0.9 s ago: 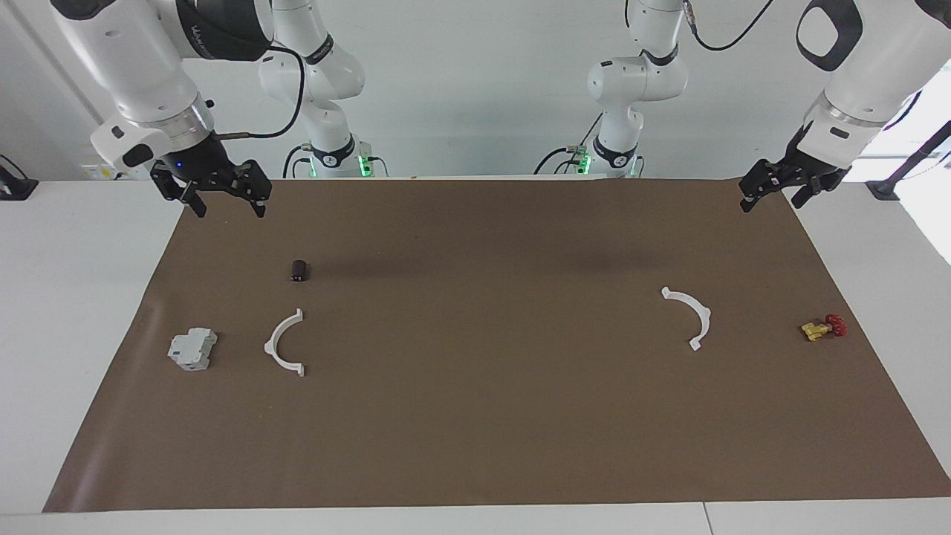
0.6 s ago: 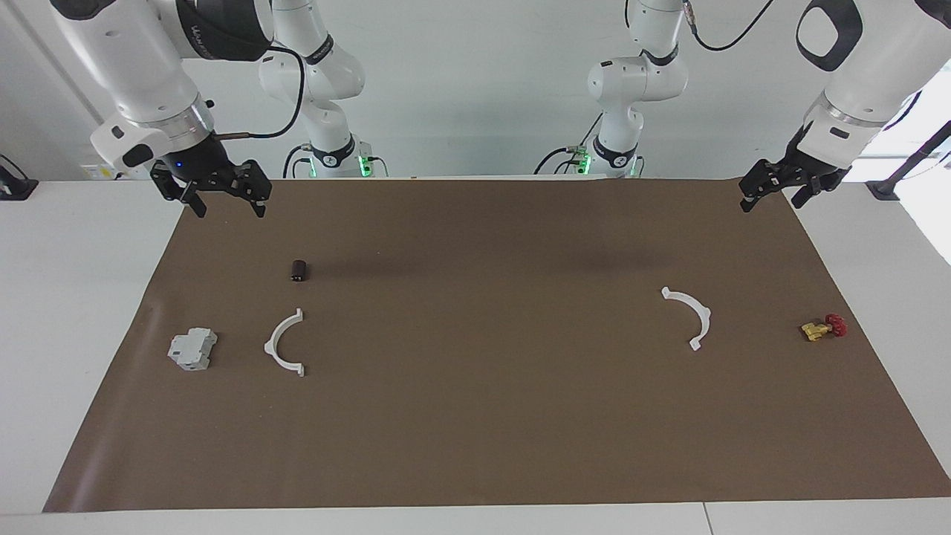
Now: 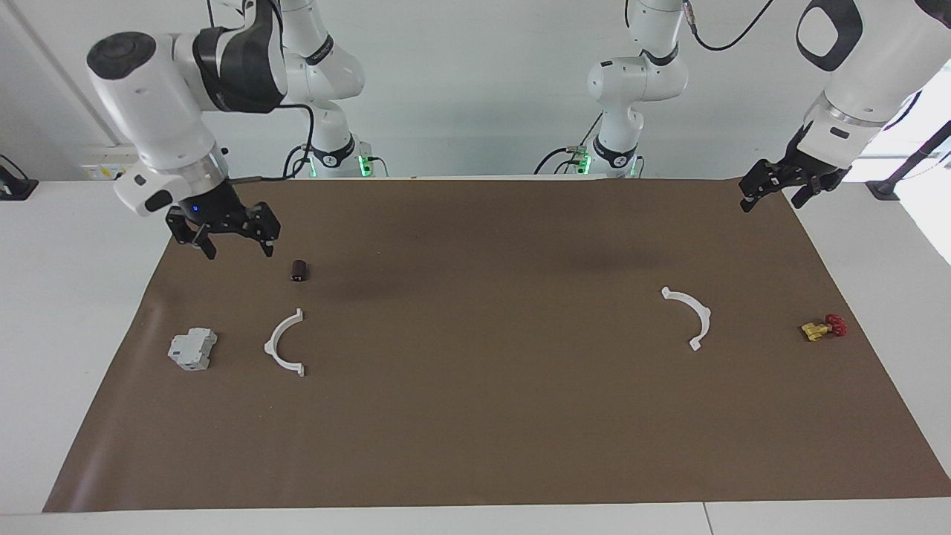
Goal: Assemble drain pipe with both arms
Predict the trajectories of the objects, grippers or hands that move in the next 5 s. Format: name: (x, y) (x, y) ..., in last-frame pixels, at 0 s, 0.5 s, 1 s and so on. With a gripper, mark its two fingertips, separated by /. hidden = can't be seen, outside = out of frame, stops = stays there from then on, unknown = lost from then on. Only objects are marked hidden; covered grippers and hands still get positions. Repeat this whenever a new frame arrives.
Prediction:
white half-ring pipe clamp: (284, 343) (284, 343) (284, 343) (286, 342) (333, 337) (431, 326) (478, 322) stops
white half-ring pipe clamp: (689, 317) (689, 317) (689, 317) (689, 317) (689, 317) (690, 316) (693, 314) (679, 311) (630, 313) (578, 312) (554, 316)
robot's left gripper: (749, 207)/(797, 203) (745, 229)/(791, 225) (722, 272)/(765, 268) (707, 301)/(746, 297) (699, 309)/(735, 305) (700, 314)/(723, 311) (708, 314)/(715, 312) (702, 308)/(710, 306) (645, 307)/(653, 305) (587, 309)/(596, 307) (544, 320)/(553, 319)
robot's right gripper: (215, 257)/(268, 255) (236, 338)/(282, 332) (252, 358)/(293, 348) (263, 356)/(277, 351) (301, 349)/(311, 346) (440, 323)/(450, 322) (464, 329)/(472, 327) (465, 329)/(476, 326) (437, 332)/(477, 325) (292, 282)/(345, 284) (227, 241)/(282, 242)

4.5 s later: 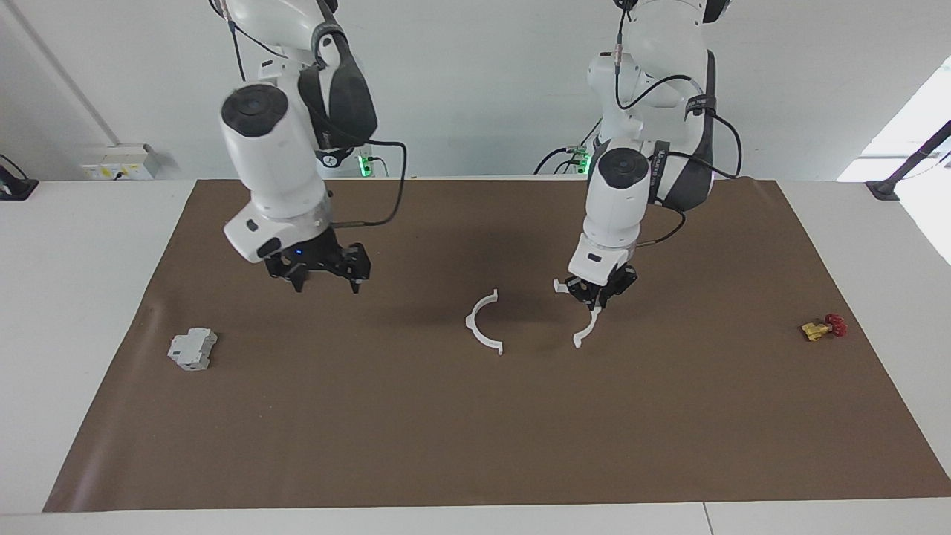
white half-ring pipe clamp: (580, 312) (556, 315) (532, 319) (517, 321) stops
robot's left gripper: (591, 308)/(600, 307) (546, 320)/(555, 319) (529, 316)/(538, 315) (525, 320)/(533, 319) (524, 319)/(532, 318) (524, 319)/(532, 319) (523, 319)/(532, 319) (522, 321)/(531, 320) (509, 319)/(547, 316) (561, 318)/(602, 310) (649, 302)/(690, 291)
robot's right gripper: (302, 287)/(354, 289) (229, 241)/(285, 242) (228, 219)/(282, 219) (225, 217)/(278, 219) (210, 217)/(263, 220) (204, 219)/(256, 222) stops

